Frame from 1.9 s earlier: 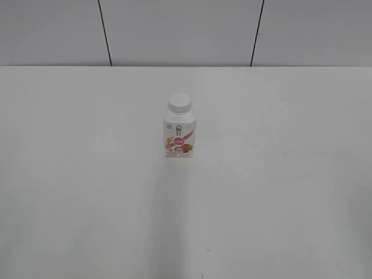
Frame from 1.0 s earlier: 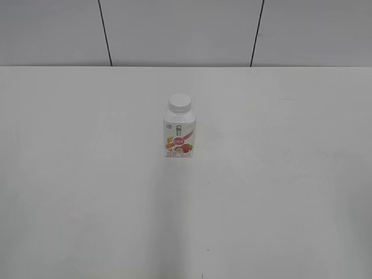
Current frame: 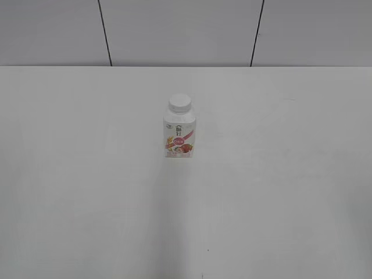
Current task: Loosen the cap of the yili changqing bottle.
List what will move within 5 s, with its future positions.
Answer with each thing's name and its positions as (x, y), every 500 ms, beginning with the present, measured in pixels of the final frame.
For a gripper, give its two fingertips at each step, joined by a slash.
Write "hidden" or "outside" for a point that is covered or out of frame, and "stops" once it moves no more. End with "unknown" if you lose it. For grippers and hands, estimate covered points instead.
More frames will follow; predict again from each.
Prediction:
robot's left gripper: outside outside outside (24, 41)/(39, 44) (87, 94)/(98, 100) (109, 104)/(126, 117) (146, 124)/(154, 141) (165, 131)/(171, 148) (184, 133)/(189, 151) (189, 137)/(194, 155) (189, 137)/(194, 154)

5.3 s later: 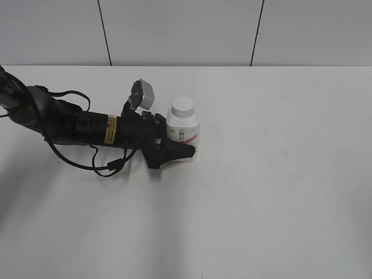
white yogurt bottle: (183, 133) (196, 131) (207, 135) (207, 145) (205, 147) (204, 146) (204, 144) stops
white bottle cap: (183, 106) (197, 103) (209, 107) (208, 117) (206, 120) (205, 119) (205, 117) stops
robot's left gripper: (190, 139)/(194, 152) (204, 138)/(207, 153) (218, 136)/(224, 151) (212, 153)/(218, 167) (212, 152)/(218, 167) (211, 139)/(217, 155) (209, 148)/(215, 163) (209, 149)/(216, 163) (209, 149)/(216, 163) (210, 148)/(216, 163) (209, 146)/(216, 160)
robot's right gripper: outside outside outside outside outside outside outside outside outside (325, 71)/(365, 80) (225, 81)/(258, 88)

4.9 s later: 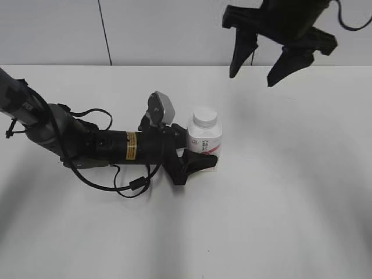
robot's right gripper: (234, 75)/(268, 83) (193, 96)/(225, 101) (192, 105)/(222, 110) (190, 113)/(220, 118) (192, 116)/(215, 120) (194, 119)/(214, 117) (199, 124)/(208, 112) (205, 126)/(202, 110) (206, 126)/(202, 110) (199, 129)/(197, 108) (193, 120)/(208, 105)

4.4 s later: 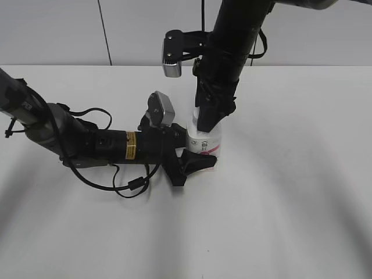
robot's right gripper: (203, 129)/(200, 108) (194, 122)/(203, 104) (195, 115)/(220, 108) (187, 113)/(216, 111) (190, 115)/(220, 115) (193, 119)/(218, 119) (194, 119)/(215, 118) (198, 125)/(208, 113) (204, 127)/(201, 111) stops

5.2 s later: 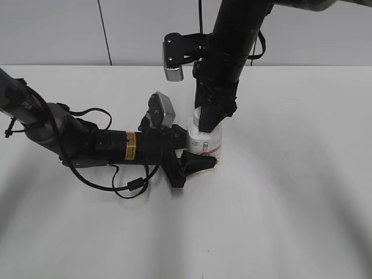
white bottle cap: (205, 116) (206, 116) (206, 116) (206, 116) (206, 116) (206, 116) (207, 116) (208, 116) (207, 115) (206, 114) (208, 108)
robot's right gripper: (205, 129)/(200, 110) (201, 127)/(203, 105) (193, 116)/(210, 100) (192, 110)/(221, 104) (187, 109)/(219, 111) (192, 117)/(224, 119) (190, 121)/(222, 123) (194, 119)/(216, 121) (198, 124)/(213, 116) (203, 125)/(209, 112) (206, 124)/(210, 110)

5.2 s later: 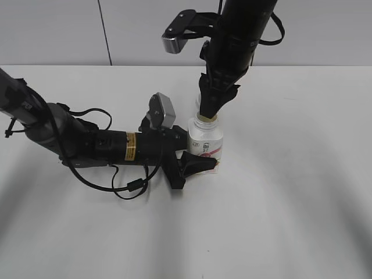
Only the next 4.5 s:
white bottle cap: (209, 103) (233, 89) (272, 110) (311, 131) (325, 139) (323, 140) (322, 142) (320, 145) (317, 146) (315, 147)
robot's right gripper: (207, 115)/(211, 101) (227, 96)/(240, 85) (282, 127)/(300, 124) (306, 145)/(325, 143) (315, 141)/(334, 140) (313, 143)/(332, 143) (311, 149)/(330, 149) (308, 149)/(331, 149) (307, 144)/(335, 145) (310, 136)/(339, 137)

